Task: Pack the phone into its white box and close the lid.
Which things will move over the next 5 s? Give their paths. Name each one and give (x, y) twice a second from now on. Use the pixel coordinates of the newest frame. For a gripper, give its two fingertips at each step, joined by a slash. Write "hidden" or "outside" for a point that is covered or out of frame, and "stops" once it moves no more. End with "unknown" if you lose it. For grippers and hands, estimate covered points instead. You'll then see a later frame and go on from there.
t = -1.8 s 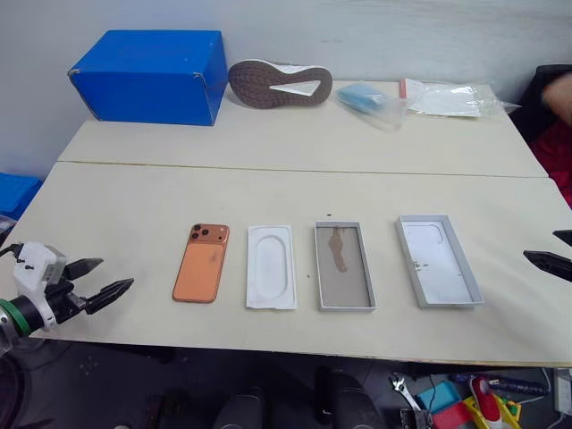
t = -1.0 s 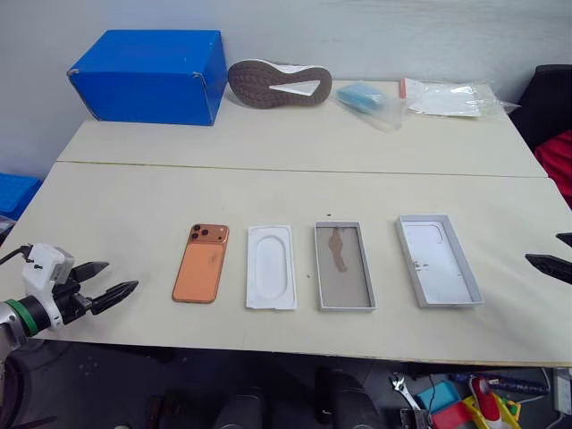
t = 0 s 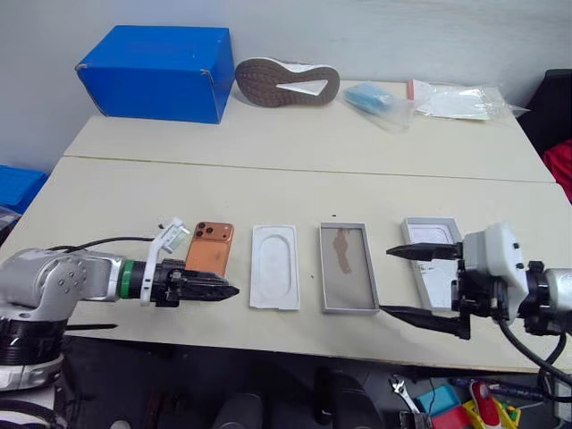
white insert tray: (274, 266) (274, 266) (274, 265) (281, 263) (285, 264) (286, 266) (286, 266) (270, 256) (254, 246) (249, 244) (291, 250)
white box base: (349, 268) (348, 267) (347, 266) (346, 266) (347, 266) (349, 266) (349, 266) (349, 267) (349, 267) (344, 267) (334, 274)
left gripper: (240, 290)/(229, 283) (254, 295)/(244, 294) (269, 299)/(259, 304) (273, 293)/(264, 299) (273, 295)/(265, 300) (277, 298)/(268, 304) (290, 298)/(282, 302) (268, 295)/(261, 298) (246, 291)/(240, 293) (237, 290)/(231, 293) (275, 298)/(270, 299)
right gripper: (379, 307)/(386, 252) (372, 308)/(380, 254) (365, 309)/(374, 256) (366, 308)/(375, 254) (366, 307)/(375, 253) (365, 306)/(375, 253) (366, 309)/(376, 256) (358, 314)/(367, 262) (351, 323)/(356, 272) (343, 320)/(341, 305) (325, 322)/(325, 316)

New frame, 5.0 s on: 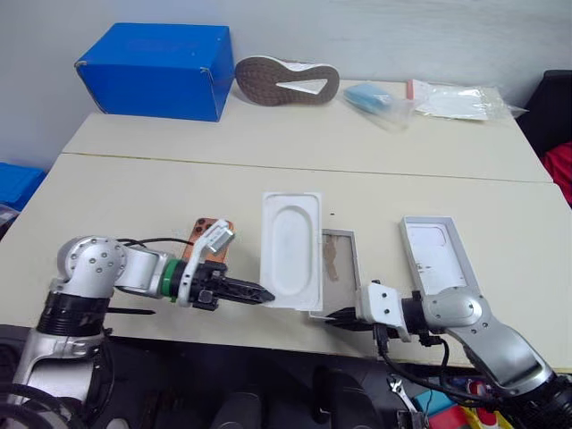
white insert tray: (291, 250) (309, 257) (327, 264) (336, 267) (338, 267) (332, 268) (331, 266) (331, 266) (332, 267) (329, 266) (327, 267)
left gripper: (275, 298)/(270, 299) (293, 301)/(288, 303) (311, 304)/(306, 306) (321, 304)/(316, 305) (327, 299)/(321, 300) (327, 299)/(321, 301) (325, 292)/(319, 294) (319, 289)/(314, 291) (317, 289)/(314, 288) (320, 290)/(318, 288) (315, 273)/(313, 271)
right gripper: (325, 322)/(325, 316) (352, 328)/(358, 305) (378, 334)/(391, 294) (391, 334)/(410, 284) (387, 329)/(406, 281) (383, 329)/(402, 281) (380, 326)/(399, 278) (378, 326)/(397, 278) (377, 324)/(395, 276) (377, 320)/(396, 273) (372, 312)/(390, 265)

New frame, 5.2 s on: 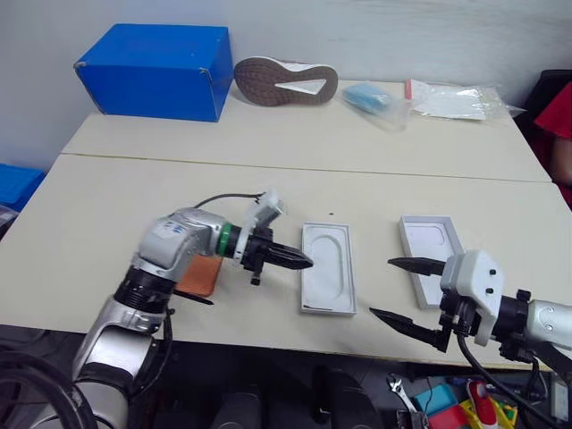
orange phone: (201, 256) (198, 256) (203, 255) (197, 256) (198, 260) (219, 261) (226, 261) (231, 260) (233, 259) (234, 261) (232, 264)
white insert tray: (326, 267) (324, 267) (330, 266) (324, 266) (322, 267) (333, 269) (333, 269) (336, 271) (338, 271) (336, 272) (329, 272)
white box base: (327, 269) (325, 269) (331, 268) (324, 267) (322, 269) (333, 271) (333, 271) (336, 273) (338, 273) (336, 273) (329, 273)
white box lid with phone picture: (441, 263) (436, 261) (444, 264) (434, 258) (433, 257) (445, 264) (446, 264) (449, 267) (452, 269) (449, 268) (438, 262)
left gripper: (313, 265)/(310, 263) (215, 252)/(210, 252) (188, 266)/(181, 269) (184, 255)/(177, 257) (188, 271)/(180, 274) (214, 269)/(203, 273) (223, 270)/(210, 277) (226, 266)/(216, 278) (231, 265)/(221, 280) (231, 266)/(221, 281) (225, 269)/(213, 281)
right gripper: (369, 308)/(387, 261) (319, 282)/(324, 256) (295, 272)/(296, 268) (256, 273)/(257, 270) (246, 272)/(247, 269) (247, 273)/(248, 270) (247, 270)/(249, 268) (254, 265)/(256, 262) (258, 261)/(260, 257) (259, 262)/(261, 259) (254, 271)/(256, 268)

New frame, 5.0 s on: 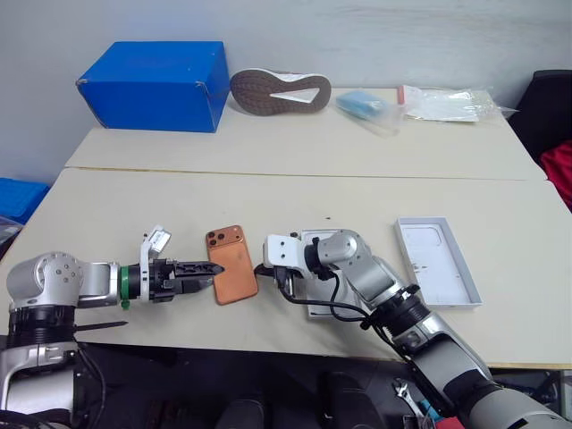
white box lid with phone picture: (437, 262) (431, 259) (437, 262) (439, 263) (433, 260) (428, 258) (432, 260) (434, 262) (429, 258) stops
left gripper: (224, 269)/(213, 282) (225, 271)/(210, 280) (228, 266)/(215, 280) (227, 266)/(218, 282) (219, 268)/(207, 284) (219, 269)/(202, 281) (233, 268)/(218, 283) (237, 272)/(230, 293) (221, 260)/(214, 281) (232, 260)/(222, 276) (200, 261)/(184, 273)
right gripper: (254, 272)/(256, 269) (250, 274)/(252, 271) (256, 270)/(258, 267) (258, 267)/(260, 264) (254, 268)/(256, 265) (249, 271)/(251, 267) (254, 266)/(256, 263) (259, 259)/(261, 256) (255, 272)/(257, 269) (244, 284)/(246, 280) (244, 280)/(246, 277)

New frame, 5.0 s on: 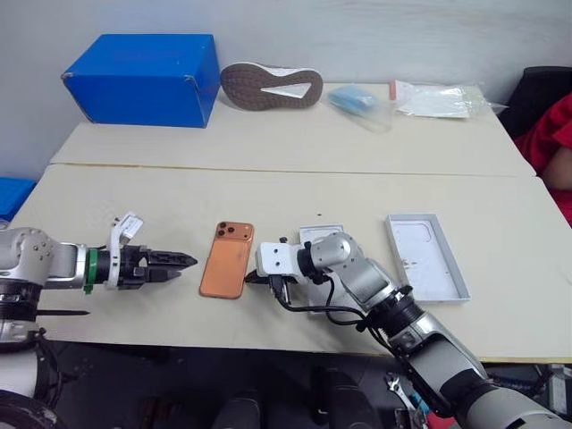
orange phone: (227, 259) (232, 254) (229, 256) (224, 253) (264, 244) (325, 254) (342, 260) (343, 267) (342, 266) (343, 265) (346, 263)
white insert tray: (331, 268) (339, 270) (336, 270) (333, 269) (341, 271) (346, 271) stops
white box base: (331, 270) (339, 272) (336, 272) (333, 271) (342, 272) (346, 273) stops
white box lid with phone picture: (426, 257) (436, 263) (433, 261) (431, 258) (443, 264) (447, 267) stops
left gripper: (198, 261)/(181, 273) (241, 268)/(227, 272) (241, 273)/(229, 276) (231, 278)/(223, 282) (273, 274)/(263, 281) (335, 283)/(324, 289) (355, 287)/(345, 292) (371, 290)/(357, 294) (373, 288)/(359, 293) (374, 300)/(360, 301) (369, 301)/(357, 301)
right gripper: (244, 280)/(246, 277) (246, 277)/(248, 274) (244, 278)/(246, 275) (253, 264)/(255, 261) (362, 300)/(368, 259) (377, 311)/(395, 261) (380, 311)/(400, 263) (379, 303)/(402, 257) (376, 303)/(399, 256) (375, 302)/(399, 256) (371, 303)/(395, 257)

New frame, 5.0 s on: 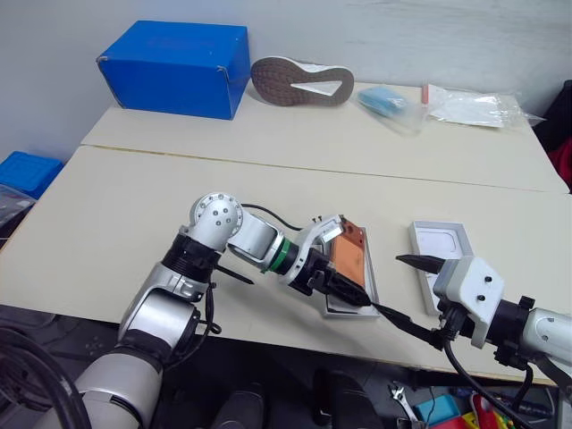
orange phone: (346, 263) (350, 269) (351, 271) (351, 271) (351, 271) (351, 270) (348, 270) (346, 270) (351, 270) (356, 271) hidden
white box lid with phone picture: (450, 269) (447, 267) (446, 266) (445, 266) (435, 262) (352, 243) (316, 251) (316, 262) (326, 264) (341, 263) (361, 270)
left gripper: (371, 303)/(359, 302) (343, 278)/(332, 280) (307, 263)/(303, 246) (287, 273)/(293, 234) (275, 282)/(283, 239) (267, 287)/(273, 245) (264, 283)/(268, 243) (278, 272)/(277, 246) (307, 271)/(306, 265) (323, 272)/(322, 268) (338, 261)/(336, 257)
right gripper: (371, 303)/(395, 257) (373, 302)/(397, 257) (395, 283)/(428, 255) (402, 264)/(433, 251) (404, 256)/(416, 252) (335, 234)/(341, 236) (306, 232)/(311, 237) (312, 241)/(315, 247) (322, 243)/(327, 251) (353, 254)/(360, 265) (403, 286)/(416, 282)

